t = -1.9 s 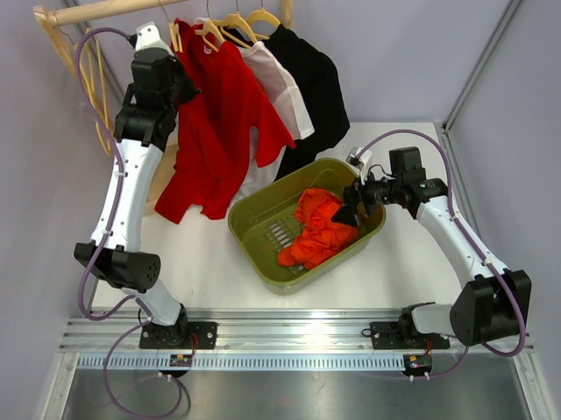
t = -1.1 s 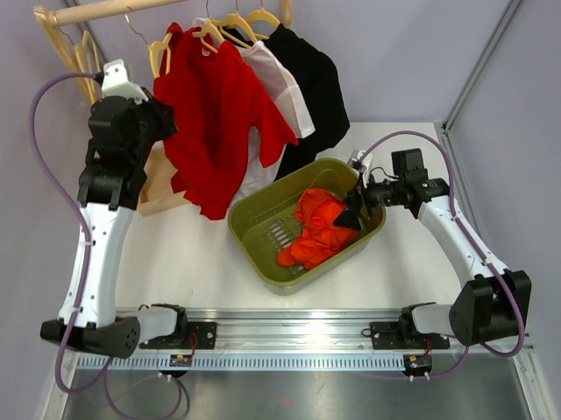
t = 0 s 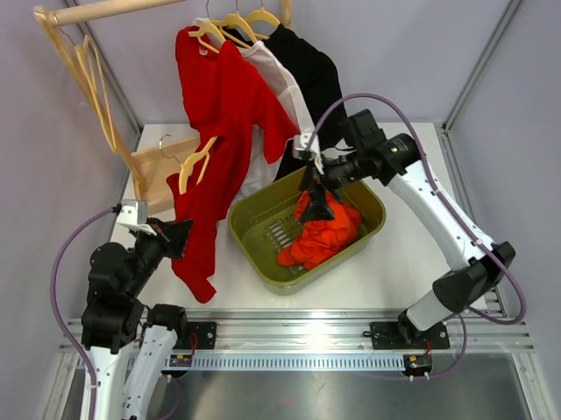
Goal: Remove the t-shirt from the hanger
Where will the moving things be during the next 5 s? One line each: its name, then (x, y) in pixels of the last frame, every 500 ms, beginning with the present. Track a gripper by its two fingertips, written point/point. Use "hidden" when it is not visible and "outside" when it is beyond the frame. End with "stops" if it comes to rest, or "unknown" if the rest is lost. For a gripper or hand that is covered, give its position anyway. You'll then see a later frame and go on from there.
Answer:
red t-shirt: (202, 206) (204, 215) (204, 220) (203, 223) (201, 225) (200, 228) stops
wooden hanger: (193, 173) (203, 182) (206, 188) (204, 191) (202, 193) (208, 197) (220, 205) (222, 215) stops
robot's left gripper: (190, 219)/(191, 219) (203, 230)/(204, 230) (202, 237)/(203, 238) (199, 242)/(200, 243) (196, 244)/(197, 244) (199, 247)/(200, 247) (206, 252)/(206, 253) (201, 257)/(202, 257) (185, 239)/(211, 259) (203, 207)/(222, 228) (214, 207)/(224, 220)
robot's right gripper: (300, 218)/(299, 190) (234, 198)/(246, 172) (230, 164)/(253, 144) (231, 163)/(250, 146) (229, 174)/(246, 155) (242, 206)/(235, 171) (236, 210)/(223, 181) (240, 209)/(240, 209) stops

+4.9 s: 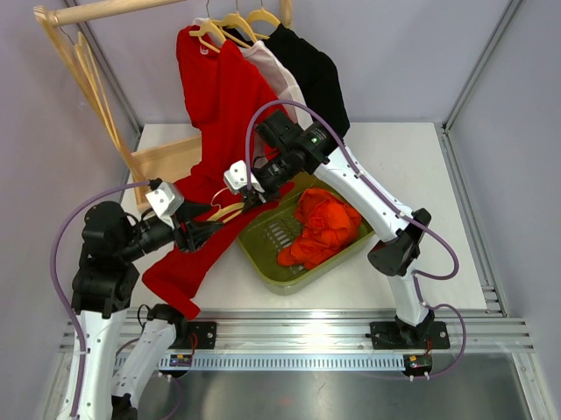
red t-shirt: (201, 230) (201, 229) (200, 228) (200, 224) (198, 225) (198, 225) (202, 222) (209, 220) (211, 219) (205, 224) (201, 229)
wooden hanger: (222, 216) (224, 213) (223, 209) (215, 201) (204, 196) (201, 193) (201, 189) (199, 178) (188, 168) (188, 177) (200, 196)
robot's left gripper: (213, 207)/(223, 221) (221, 213)/(224, 217) (220, 212)/(221, 213) (206, 207)/(207, 207) (196, 205)/(197, 205) (193, 204)/(194, 204) (191, 210)/(191, 210) (190, 213)/(191, 213) (179, 202)/(180, 202) (176, 209)/(176, 209) (194, 219)/(195, 220)
robot's right gripper: (241, 211)/(241, 211) (241, 210)/(241, 210) (240, 211)/(239, 207) (245, 177)/(245, 151) (231, 172)/(241, 149) (233, 171)/(244, 154) (239, 142)/(239, 142) (251, 140)/(251, 140) (249, 170)/(249, 168) (279, 198)/(273, 173) (272, 186)/(259, 155)

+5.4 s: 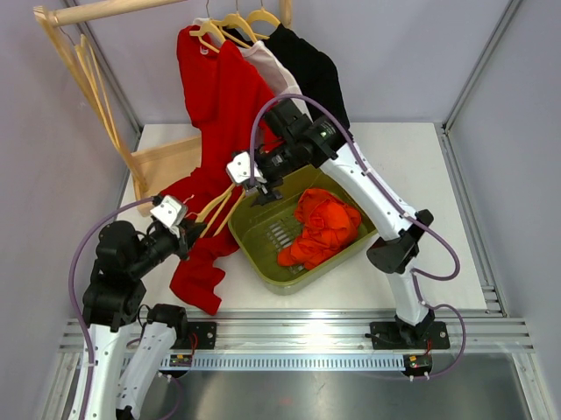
red t-shirt: (200, 234) (199, 233) (201, 227) (207, 212) (208, 208) (205, 208) (198, 208) (193, 214) (192, 227) stops
wooden hanger: (215, 213) (221, 213) (234, 203) (264, 174) (278, 164) (280, 160) (284, 157) (290, 157) (287, 168) (276, 182) (271, 186)
robot's left gripper: (206, 222)/(206, 222) (209, 225)/(210, 225) (206, 218)/(211, 223) (201, 213)/(204, 215) (192, 206)/(220, 221) (189, 205)/(189, 205) (165, 208)/(165, 208) (153, 209)/(153, 209) (168, 208)/(198, 210) (199, 201)/(222, 219) (219, 196)/(236, 221)
robot's right gripper: (249, 206)/(234, 180) (242, 196)/(242, 196) (265, 181)/(265, 181) (300, 156)/(300, 156) (309, 154)/(309, 154) (309, 148)/(309, 148) (315, 147)/(315, 147) (325, 147)/(325, 147) (324, 156)/(324, 156) (309, 169)/(309, 169) (302, 173)/(302, 173)

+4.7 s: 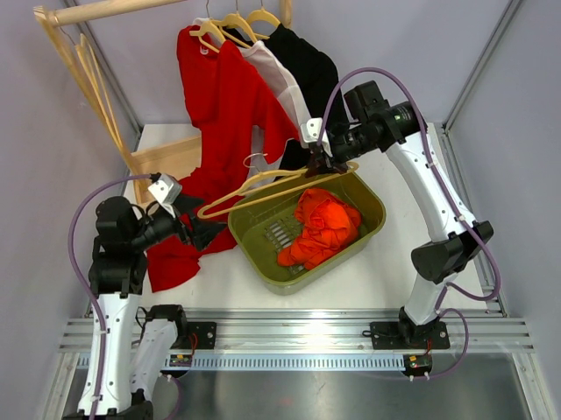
wooden hanger: (273, 186) (270, 186) (268, 186) (266, 195) (262, 206) (251, 216) (226, 200) (178, 160) (143, 119) (122, 93) (107, 77)
robot's left gripper: (205, 201)/(227, 222) (225, 194)/(240, 219) (226, 194)/(236, 210) (233, 207)/(233, 208) (233, 218)/(233, 219) (223, 235)/(223, 235) (206, 228)/(207, 228) (163, 197)/(164, 197) (150, 134)/(151, 134) (128, 100)/(129, 99) (119, 83)/(119, 83)
robot's right gripper: (305, 174)/(305, 174) (300, 174)/(300, 174) (299, 175)/(299, 175) (299, 176)/(299, 176) (299, 186)/(295, 172) (328, 167)/(332, 135) (341, 186)/(349, 158) (338, 214)/(339, 188) stops

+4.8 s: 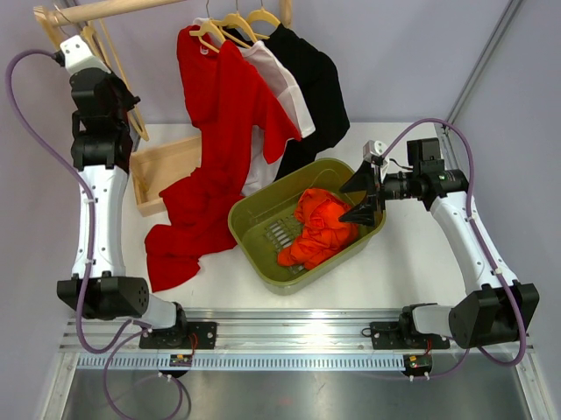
red t-shirt: (192, 227) (192, 227) (192, 227) (192, 227) (192, 226) (194, 225) (196, 222) (200, 212) (211, 196) (254, 200) (294, 189)
wooden hanger: (108, 76) (107, 78) (104, 82) stops
robot's left gripper: (117, 85)/(118, 85) (123, 89)/(123, 89) (114, 103)/(141, 89) (142, 182)/(171, 172) (185, 232)/(204, 215) (203, 230)/(223, 213) (208, 224)/(209, 223) (198, 201)/(199, 201) (217, 182)/(217, 182) (267, 183)/(268, 184) (298, 165)/(299, 166)
robot's right gripper: (339, 218)/(340, 191) (341, 217)/(342, 190) (343, 215)/(345, 189) (346, 213)/(349, 187) (352, 209)/(356, 185) stops

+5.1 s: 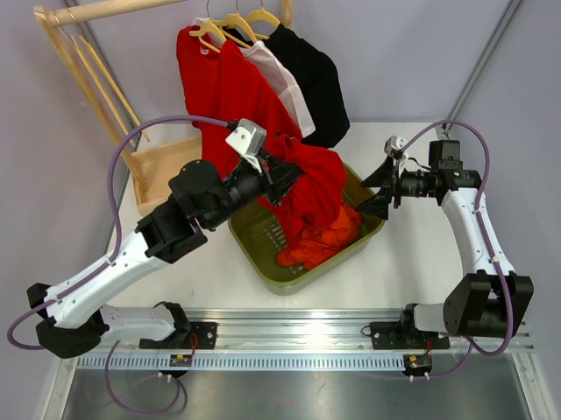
red t-shirt: (305, 186) (309, 205) (317, 227) (316, 229) (306, 238) (297, 238) (286, 240) stops
second red t-shirt: (232, 118) (232, 118) (232, 118) (232, 118) (232, 118) (232, 118) (232, 118) (232, 118) (230, 118) (222, 115) (215, 115)
second wooden hanger: (215, 45) (215, 45) (215, 45) (215, 45) (215, 45) (215, 45) (215, 45) (214, 45) (212, 45) (202, 39) (191, 40)
robot's left gripper: (304, 164)/(305, 165) (308, 188)/(309, 189) (341, 221)/(342, 222) (316, 210)/(319, 213) (280, 211)/(307, 227) (221, 202)/(254, 213) (200, 227)/(231, 232) (197, 229)/(229, 233) (199, 232)/(230, 236) (196, 233)/(226, 236) (193, 234)/(224, 237)
robot's right gripper: (355, 208)/(361, 185) (356, 207)/(362, 184) (357, 207)/(363, 184) (358, 206)/(364, 184) (360, 202)/(368, 180) (327, 144)/(341, 120) (261, 88)/(287, 70) (248, 77)/(266, 67) (252, 78)/(252, 78) (248, 69)/(248, 69) (244, 74)/(244, 74)

